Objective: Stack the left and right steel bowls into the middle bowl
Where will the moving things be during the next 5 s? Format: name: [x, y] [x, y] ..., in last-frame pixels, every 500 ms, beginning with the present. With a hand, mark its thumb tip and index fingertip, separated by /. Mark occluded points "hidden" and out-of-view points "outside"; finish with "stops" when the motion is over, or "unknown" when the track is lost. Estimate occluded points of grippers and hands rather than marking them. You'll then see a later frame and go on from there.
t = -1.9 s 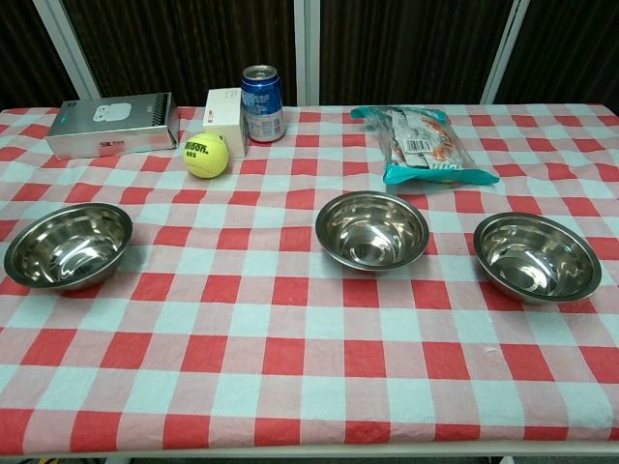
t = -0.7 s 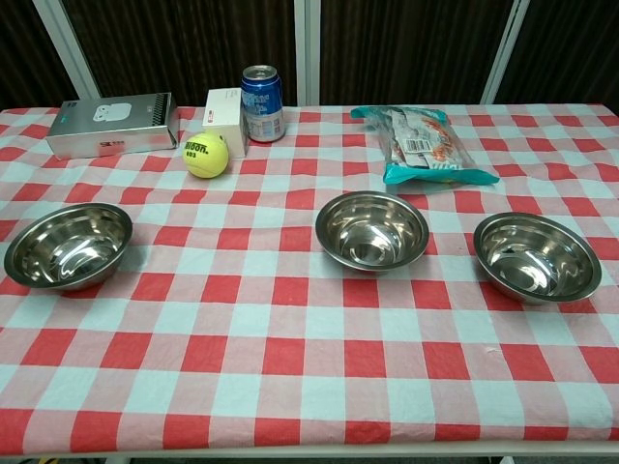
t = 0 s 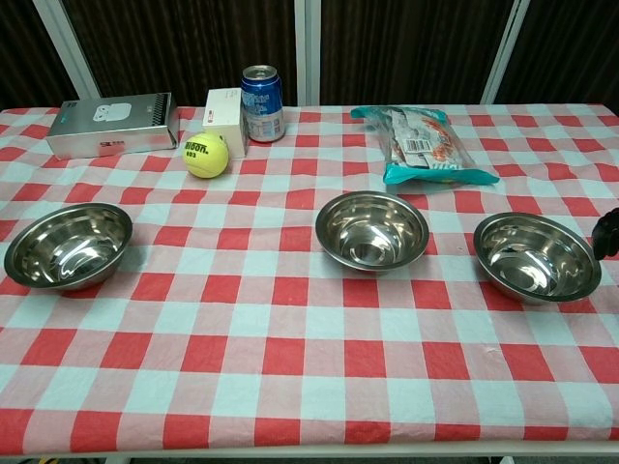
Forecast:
steel bowl: [537, 258] [537, 258] [537, 258] [537, 258] [547, 235] [535, 198] [437, 149] [391, 182] [368, 229] stops
right robot hand: [617, 309]/[599, 258] [617, 311]/[572, 268] [605, 309]/[557, 266] [579, 299]/[544, 272] [560, 284]/[569, 275] [545, 250]/[554, 239] [452, 203]/[461, 191] [405, 231]/[413, 218] [433, 241]/[388, 200] outside outside

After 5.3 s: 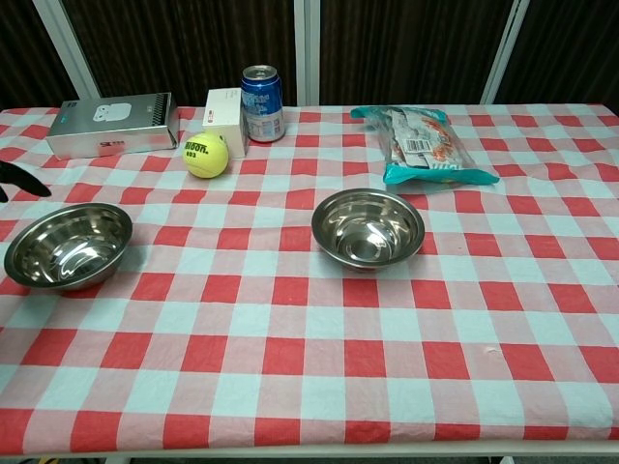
steel bowl: [69, 246] [69, 246] [69, 246] [69, 246] [69, 246] [72, 239] [80, 225] [101, 205] [175, 171] [257, 180] [300, 185]
left robot hand: [0, 271]/[48, 194] [2, 298]/[57, 224] [4, 308]/[41, 245] [17, 305]/[48, 256] [27, 298]/[44, 263] [43, 281]/[41, 266] [56, 261]/[48, 251] [78, 239]/[69, 228] [154, 210]/[144, 196] [232, 218]/[222, 205] [272, 221]/[263, 207]

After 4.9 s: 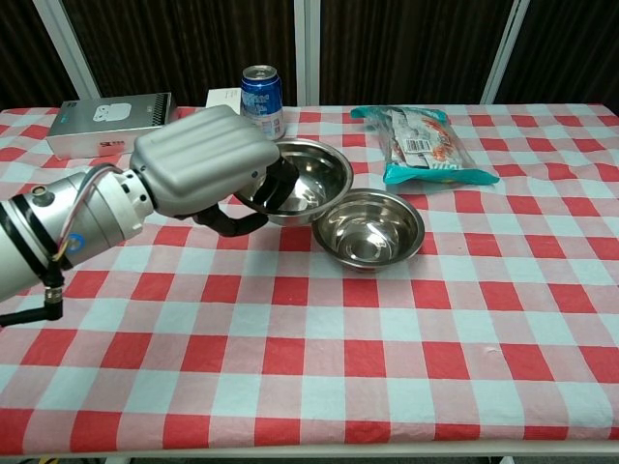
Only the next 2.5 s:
steel bowl: [292, 182] [326, 194] [355, 202] [370, 214] [368, 226] [368, 228]
left robot hand: [266, 218]/[257, 203] [297, 232]/[287, 216] [325, 240]/[314, 224] [318, 238]/[320, 210] [262, 216]/[296, 159] [55, 161]/[75, 62]

